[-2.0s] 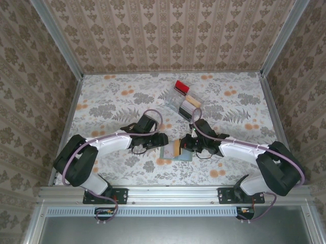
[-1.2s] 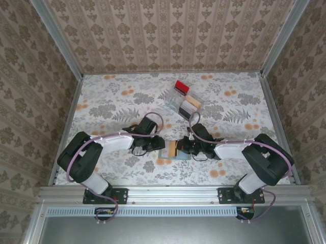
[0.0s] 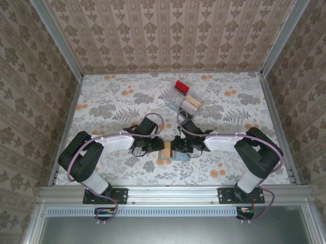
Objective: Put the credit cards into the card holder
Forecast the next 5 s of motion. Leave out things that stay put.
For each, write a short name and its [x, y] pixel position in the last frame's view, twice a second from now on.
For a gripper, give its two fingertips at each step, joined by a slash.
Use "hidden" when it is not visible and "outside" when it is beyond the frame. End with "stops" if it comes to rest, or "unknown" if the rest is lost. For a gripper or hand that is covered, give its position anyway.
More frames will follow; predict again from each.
black card: [185, 113] [185, 113] [185, 113] [185, 113] [185, 113] [185, 113] [184, 113] [182, 115] [180, 116] [179, 118] [178, 119]
robot's left gripper: [158, 149]/[162, 148] [158, 149]/[162, 148] [158, 149]/[162, 148] [158, 149]/[162, 148] [158, 148]/[162, 148] [158, 148]/[162, 147] [154, 145]/[160, 143] [149, 137]/[158, 134] [146, 137]/[155, 134] [146, 137]/[155, 134] [141, 137]/[150, 133]
robot's right gripper: [171, 148]/[173, 149] [170, 147]/[173, 148] [171, 149]/[172, 150] [173, 147]/[176, 147] [171, 150]/[172, 151] [170, 148]/[173, 148] [189, 118]/[197, 120] [194, 92]/[204, 94] [192, 96]/[201, 99] [185, 106]/[193, 108] [174, 110]/[180, 108]

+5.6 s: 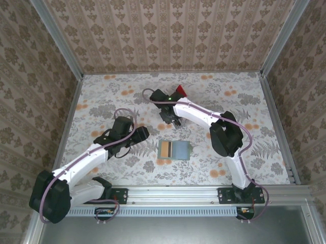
robot's right gripper: [171, 118]/[176, 115] [173, 120]/[178, 116] [176, 117]/[179, 114] [177, 116]/[179, 115] [179, 114]/[179, 114] [176, 117]/[179, 115] [177, 118]/[181, 115] [179, 116]/[182, 114] [182, 113]/[182, 113] stops

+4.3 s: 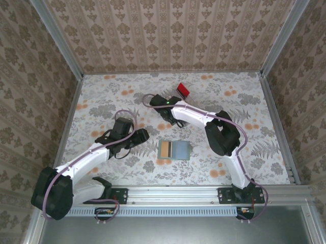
black card: hidden [180, 118] [176, 117] [171, 116] [168, 118] [165, 125] [163, 132] [164, 139] [166, 147] stops
robot's left gripper: [136, 140]/[146, 135] [137, 141]/[147, 136] [150, 129]/[159, 123] [162, 118]/[167, 113] [164, 116]/[167, 112] [165, 113]/[165, 113] [159, 121]/[159, 121] [162, 142]/[162, 142] [164, 144]/[164, 144] stops
robot's right gripper: [182, 114]/[182, 114] [182, 110]/[182, 110] [182, 112]/[182, 112] [175, 115]/[176, 115] [173, 114]/[173, 114] [174, 115]/[175, 115] [178, 122]/[180, 124] [180, 145]/[182, 146] [184, 146]/[185, 147] [180, 148]/[181, 149] [185, 149]/[186, 149]

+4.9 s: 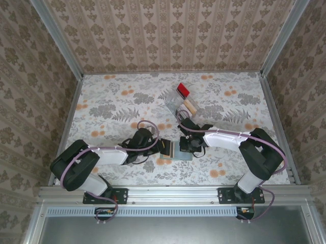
black card: [166, 147] [166, 147] [168, 147] [172, 147] [176, 148] [176, 148] [172, 148] [175, 147] stops
robot's left gripper: [162, 145]/[162, 145] [163, 145]/[163, 145] [166, 142]/[166, 142] [171, 145]/[171, 145] [174, 147]/[174, 147] [174, 146]/[174, 146] [170, 147]/[170, 147] [173, 145]/[173, 145] stops
robot's right gripper: [184, 149]/[185, 149] [187, 149]/[188, 149] [189, 142]/[193, 143] [191, 149]/[194, 149] [191, 149]/[194, 150] [191, 149]/[194, 150] [191, 149]/[194, 150] [191, 149]/[194, 149] [193, 149]/[196, 149] stops

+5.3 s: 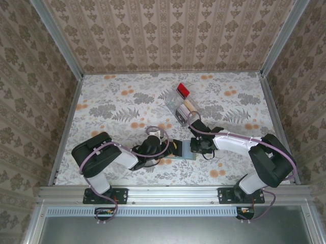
black card: [177, 148] [180, 147] [177, 148] [174, 149] [172, 148] [175, 146] [178, 147] [180, 146] [181, 147] stops
robot's left gripper: [175, 146]/[175, 146] [178, 146]/[178, 146] [174, 147]/[174, 147] [172, 147]/[172, 147] [169, 147]/[169, 147] [173, 143]/[173, 143] [176, 145]/[176, 145] [177, 144]/[177, 144] [179, 145]/[179, 145] [183, 146]/[183, 145] [184, 146]/[186, 145]
robot's right gripper: [194, 149]/[197, 150] [194, 149]/[198, 150] [195, 145]/[200, 145] [183, 147]/[186, 147] [187, 148]/[192, 149] [193, 145]/[198, 146] [195, 149]/[199, 150] stops

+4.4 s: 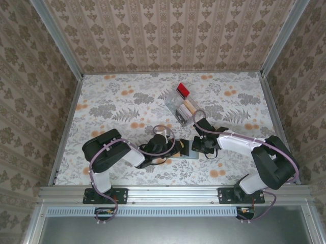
black card: [184, 147] [184, 147] [184, 147] [186, 147] [188, 148] [189, 148] [191, 148] [190, 148] [190, 148] [188, 148] [187, 147]
robot's left gripper: [182, 146]/[182, 145] [184, 146]/[186, 145] [181, 147]/[183, 146] [184, 146]/[184, 146] [186, 147]/[187, 147] [186, 148]/[186, 148] [187, 148]/[187, 148] [186, 149]/[189, 148] [180, 149]/[187, 148] [172, 146]/[178, 145] [169, 141]/[176, 140]
robot's right gripper: [195, 149]/[199, 150] [194, 148]/[198, 149] [195, 148]/[199, 149] [195, 148]/[199, 149] [195, 148]/[199, 149] [195, 148]/[199, 149] [195, 147]/[199, 149] [196, 147]/[200, 149] [196, 146]/[201, 148] [194, 127]/[199, 128] [186, 112]/[191, 111]

